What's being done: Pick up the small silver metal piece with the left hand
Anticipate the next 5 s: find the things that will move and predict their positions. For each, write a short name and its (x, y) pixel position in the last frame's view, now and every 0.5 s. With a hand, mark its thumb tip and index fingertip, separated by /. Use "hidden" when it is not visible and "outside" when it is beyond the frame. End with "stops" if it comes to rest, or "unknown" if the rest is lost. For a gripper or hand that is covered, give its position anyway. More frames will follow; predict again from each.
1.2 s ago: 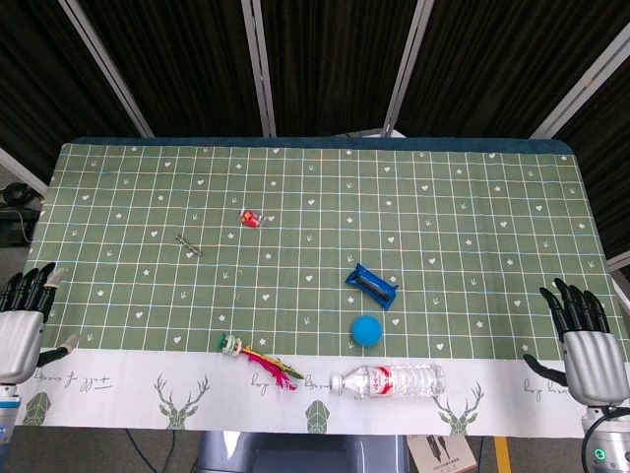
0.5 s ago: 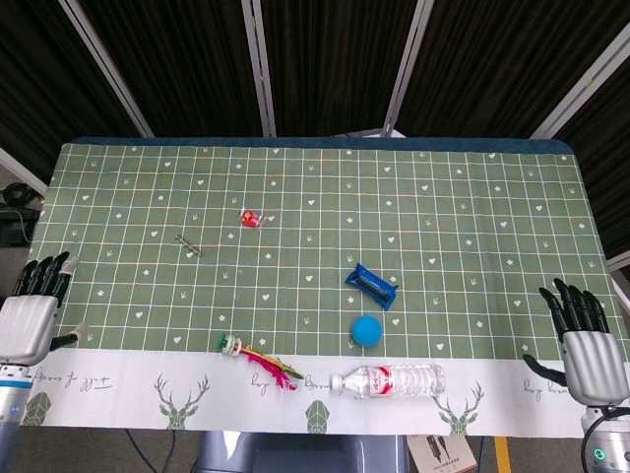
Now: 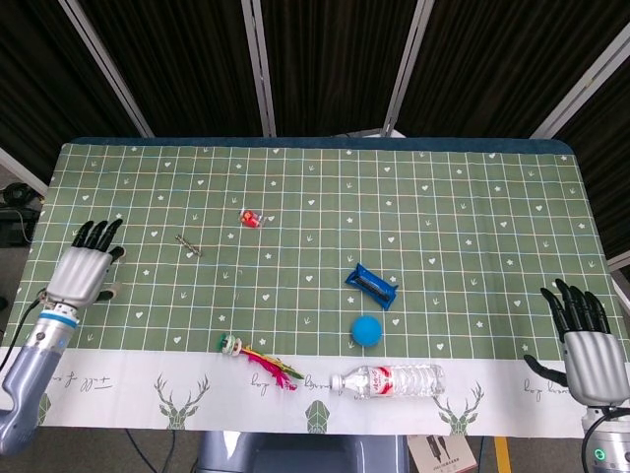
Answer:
small silver metal piece: (188, 245) (188, 245) (188, 245) (188, 245) (188, 245) (188, 245) hidden (199, 246) (221, 256) (232, 271) (233, 276)
left robot hand: (119, 285)/(126, 250) (155, 265)/(162, 241) (184, 264)/(196, 245) (191, 262)/(202, 245) (194, 261)/(204, 245) (198, 259)/(204, 247) (200, 255)/(204, 248) (206, 252)/(209, 245) (225, 260)/(227, 253) (234, 273)/(234, 267) (235, 279)/(235, 274)

